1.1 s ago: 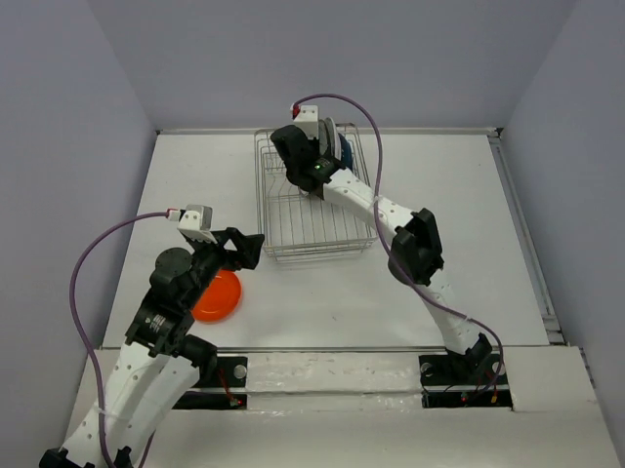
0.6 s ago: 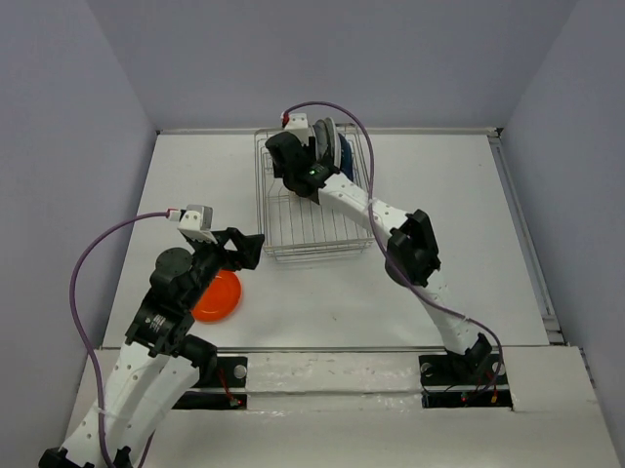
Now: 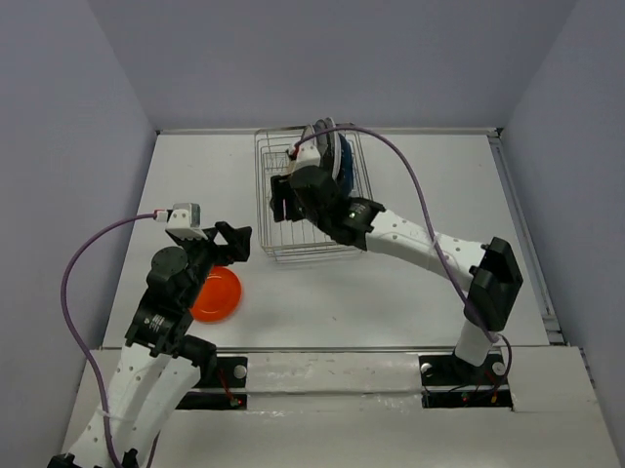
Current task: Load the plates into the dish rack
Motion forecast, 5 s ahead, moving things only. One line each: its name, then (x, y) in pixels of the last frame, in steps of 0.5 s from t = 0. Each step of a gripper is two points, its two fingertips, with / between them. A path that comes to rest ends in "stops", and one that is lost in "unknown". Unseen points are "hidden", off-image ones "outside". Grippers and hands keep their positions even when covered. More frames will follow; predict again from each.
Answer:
orange plate: (214, 294) (214, 294) (212, 294) (214, 296) (230, 273) (276, 227) (274, 225) (287, 234) (281, 210) (282, 152) (287, 144)
robot's left gripper: (216, 227)/(249, 227) (199, 226)/(232, 220) (199, 226)/(232, 220) (200, 226)/(233, 221) (205, 223)/(238, 220) (215, 222)/(246, 222) (246, 224)/(266, 226) (266, 230)/(266, 230) (256, 226)/(279, 237) (225, 226)/(256, 227) (226, 232)/(258, 232)
robot's right gripper: (273, 200)/(293, 194) (242, 294)/(257, 289) (230, 301)/(241, 301) (239, 295)/(239, 295) (259, 267)/(259, 267) (306, 223)/(306, 223) (302, 220)/(302, 220) (297, 226)/(304, 221) (289, 216)/(290, 215) (294, 145)/(295, 145) (297, 144)/(299, 145)

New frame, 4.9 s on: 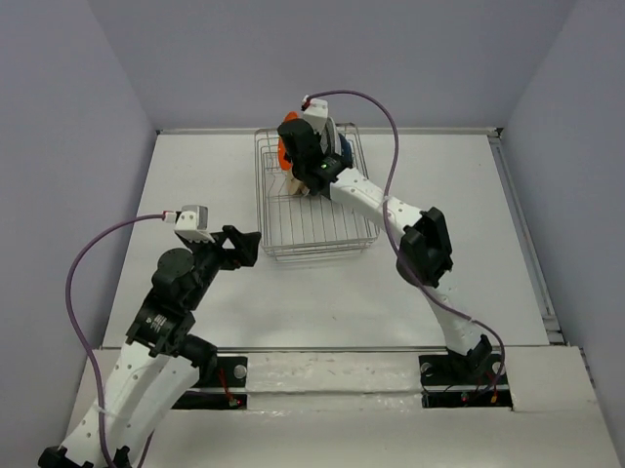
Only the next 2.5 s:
orange plate: (288, 141) (283, 160) (278, 168) stops
robot's left gripper: (227, 232)/(258, 232) (226, 233)/(257, 233) (223, 233)/(255, 232) (213, 228)/(246, 227) (215, 220)/(248, 220) (220, 219)/(252, 220)
robot's right gripper: (297, 141)/(299, 142) (292, 158)/(294, 158) (277, 161)/(298, 162) (330, 159)/(364, 158) (414, 223)/(446, 227) (401, 232)/(434, 235)

